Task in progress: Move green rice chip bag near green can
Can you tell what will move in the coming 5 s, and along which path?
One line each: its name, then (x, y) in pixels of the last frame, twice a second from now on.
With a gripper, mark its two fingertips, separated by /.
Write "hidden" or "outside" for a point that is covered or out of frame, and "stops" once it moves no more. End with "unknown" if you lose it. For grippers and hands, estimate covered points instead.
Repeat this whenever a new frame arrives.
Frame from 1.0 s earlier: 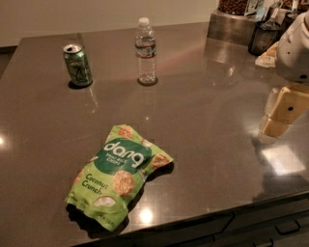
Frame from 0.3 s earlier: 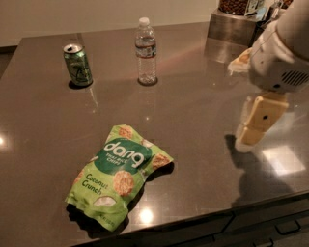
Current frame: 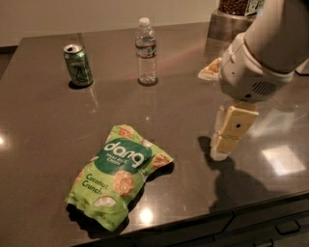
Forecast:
green rice chip bag: (115, 175) (115, 175) (115, 175) (115, 175) (115, 175) (113, 166) (113, 148) (106, 129) (92, 111) (91, 103) (89, 96)
robot gripper: (217, 158)/(199, 76) (179, 170)/(155, 89) (148, 183)/(119, 103) (140, 192)/(110, 117) (133, 195)/(106, 129) (125, 178)/(109, 137) (119, 146)/(113, 127) (105, 120)/(103, 110) (90, 99)/(89, 94) (88, 93)/(87, 88) (85, 86)/(84, 81)

